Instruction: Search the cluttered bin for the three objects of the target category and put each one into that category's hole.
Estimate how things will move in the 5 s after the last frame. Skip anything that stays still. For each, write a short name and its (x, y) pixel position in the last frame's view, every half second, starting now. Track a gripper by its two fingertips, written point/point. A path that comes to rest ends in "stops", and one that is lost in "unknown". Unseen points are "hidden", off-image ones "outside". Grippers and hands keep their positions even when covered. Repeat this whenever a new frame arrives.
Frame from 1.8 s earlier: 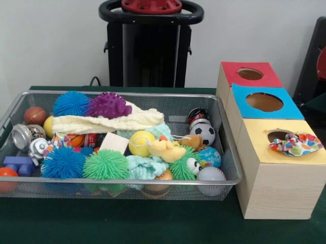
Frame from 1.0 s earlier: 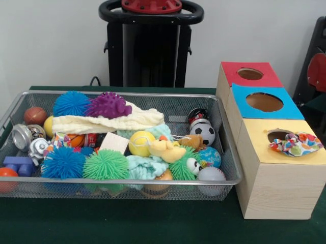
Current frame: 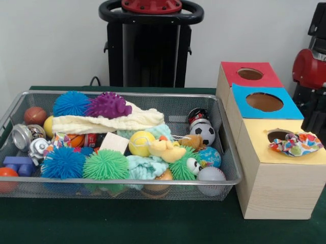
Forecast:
gripper: (308, 130)/(308, 130) (290, 131)/(290, 131) (278, 136)/(278, 136) (274, 142)/(274, 142) (277, 144)/(277, 144) (274, 144)/(274, 144) (274, 143)/(274, 143) (270, 132)/(270, 132) (282, 126)/(282, 126) (293, 130)/(293, 130) (312, 145)/(312, 145)

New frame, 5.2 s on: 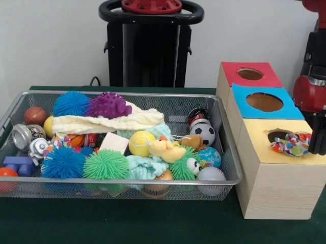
colorful patterned fabric scrunchie: (297, 144) (297, 144) (296, 144) (296, 144) (295, 142) (294, 141) (294, 141) (293, 141) (293, 141) (289, 140) (285, 139)
gripper: (316, 151)/(316, 151) (305, 157)/(305, 157) (300, 158)/(300, 158) (300, 158)/(300, 158) (298, 154)/(298, 154) (296, 151)/(296, 151) (296, 151)/(296, 151) (294, 151)/(294, 151) (294, 151)/(294, 151) (290, 149)/(290, 149) (275, 146)/(275, 146)

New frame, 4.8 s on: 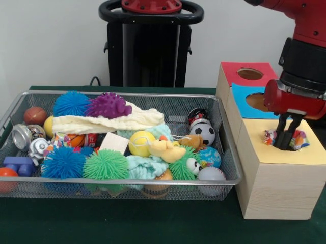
gripper: (278, 147)/(278, 147) (275, 146)/(275, 146) (275, 154)/(275, 154) (276, 175)/(276, 175) (277, 175)/(277, 175) (279, 171)/(279, 171) (289, 155)/(289, 155) (293, 142)/(293, 142) (302, 128)/(302, 128) (289, 107)/(289, 107) (275, 102)/(275, 102)

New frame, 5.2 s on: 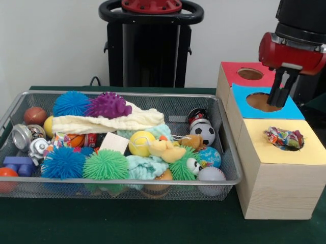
colorful patterned fabric scrunchie: (284, 138) (284, 138) (286, 141) (287, 143) (288, 144) (288, 144) (288, 144) (288, 144) (288, 146) (287, 146) (285, 145)
gripper: (272, 105)/(272, 105) (266, 120)/(266, 120) (270, 138)/(270, 138) (275, 147)/(275, 147) (278, 147)/(278, 147) (278, 148)/(278, 148) (278, 148)/(278, 148) (278, 148)/(278, 148) (280, 147)/(280, 147) (279, 148)/(279, 148) (275, 150)/(275, 150)

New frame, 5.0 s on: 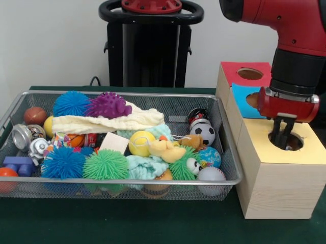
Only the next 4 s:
gripper: (274, 150)/(274, 150) (274, 142)/(274, 142) (283, 123)/(283, 123) (311, 103)/(311, 103) (299, 78)/(299, 78) (243, 64)/(243, 64) (165, 34)/(165, 34) (96, 16)/(96, 16) (85, 28)/(85, 28)

